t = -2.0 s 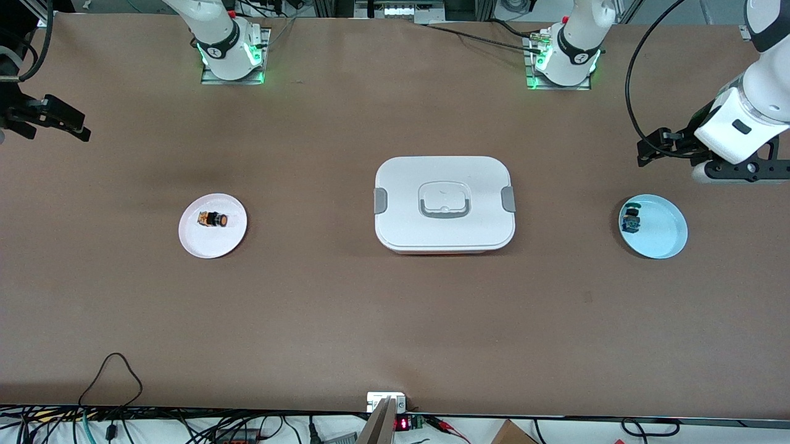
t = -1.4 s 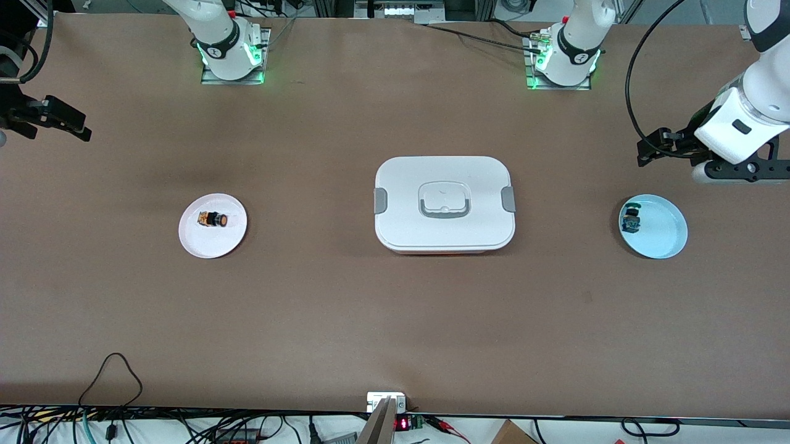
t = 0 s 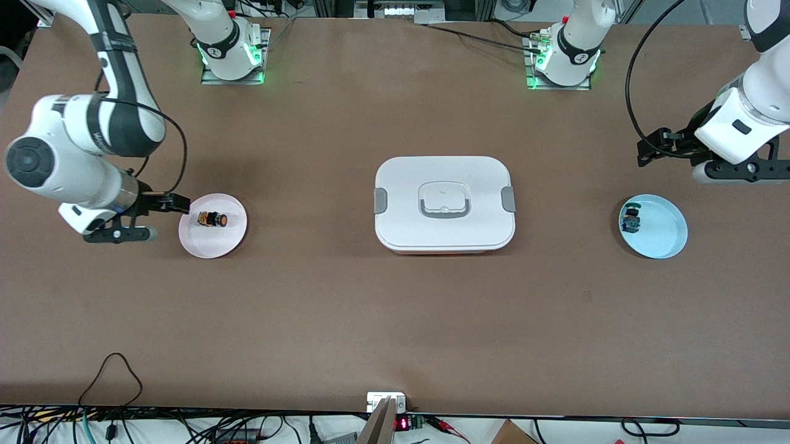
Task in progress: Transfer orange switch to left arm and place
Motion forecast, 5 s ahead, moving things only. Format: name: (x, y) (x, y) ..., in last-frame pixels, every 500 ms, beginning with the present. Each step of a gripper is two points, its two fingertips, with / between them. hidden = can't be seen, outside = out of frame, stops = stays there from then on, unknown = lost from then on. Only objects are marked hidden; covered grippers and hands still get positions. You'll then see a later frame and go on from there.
orange and black switch: (212, 220) (212, 220) (212, 220) (212, 220) (212, 220) (212, 220) (211, 218) (196, 219) (183, 217) (184, 212) (225, 190)
robot's left gripper: (640, 162)/(689, 162) (641, 162)/(689, 162) (641, 162)/(689, 162) (641, 162)/(689, 162) (641, 162)/(689, 162) (641, 161)/(689, 161) (640, 160)/(689, 160) (640, 158)/(689, 159) (640, 157)/(689, 157) (640, 157)/(689, 157) (613, 158)/(657, 161)
robot's right gripper: (147, 211)/(184, 210) (171, 213)/(205, 212) (183, 214)/(215, 214) (190, 220)/(221, 220) (195, 218)/(224, 220) (198, 217)/(226, 219) (202, 216)/(224, 216) (185, 219)/(210, 217) (171, 221)/(199, 214) (174, 226)/(198, 205) (222, 209)/(239, 176)

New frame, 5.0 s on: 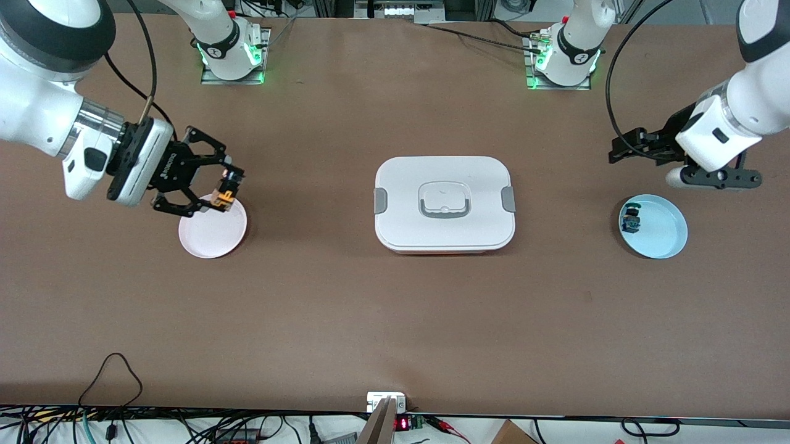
orange and black switch: (227, 189) (302, 149) (360, 124) (385, 116) (393, 124) (398, 126) (399, 127) (397, 125) (400, 127) (434, 147) (539, 187)
robot's left gripper: (611, 159)/(654, 162) (561, 141)/(586, 148) (533, 123)/(534, 136) (465, 113)/(465, 131) (419, 122)/(423, 138) (399, 116)/(404, 130) (394, 125)/(398, 133) (393, 125)/(397, 133) (394, 125)/(397, 133) (423, 144)/(431, 153) (531, 182)/(544, 193)
robot's right gripper: (225, 208)/(241, 174) (310, 169)/(314, 130) (370, 147)/(366, 108) (398, 136)/(393, 95) (403, 145)/(401, 104) (409, 146)/(407, 106) (409, 148)/(407, 108) (408, 150)/(406, 105) (400, 158)/(399, 104) (395, 155)/(394, 102) (346, 161)/(344, 111)

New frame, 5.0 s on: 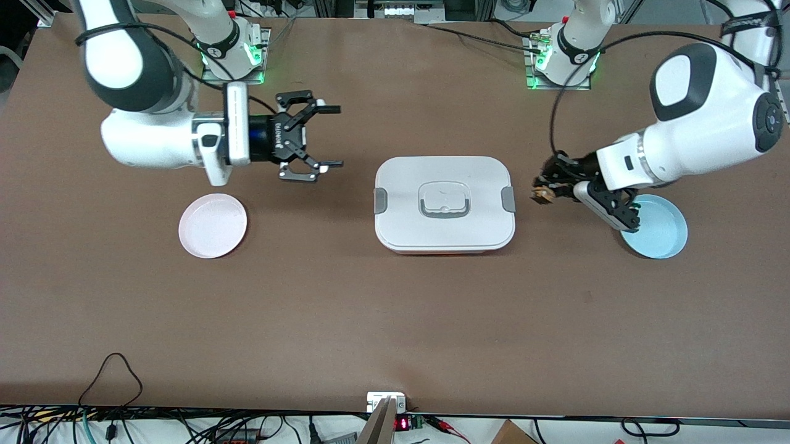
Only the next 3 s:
orange and black switch: (544, 189) hidden (678, 234) (668, 236) stops
robot's left gripper: (536, 184)/(549, 194) (639, 207)/(648, 221) (676, 227)/(680, 242) (662, 230)/(665, 244) (661, 214)/(666, 246) (667, 188)/(682, 223) (641, 166)/(672, 198)
robot's right gripper: (343, 162)/(340, 112) (302, 177)/(302, 130) (261, 177)/(278, 148) (182, 175)/(219, 166) (67, 167)/(116, 167) (49, 167)/(93, 171) (44, 161)/(92, 164)

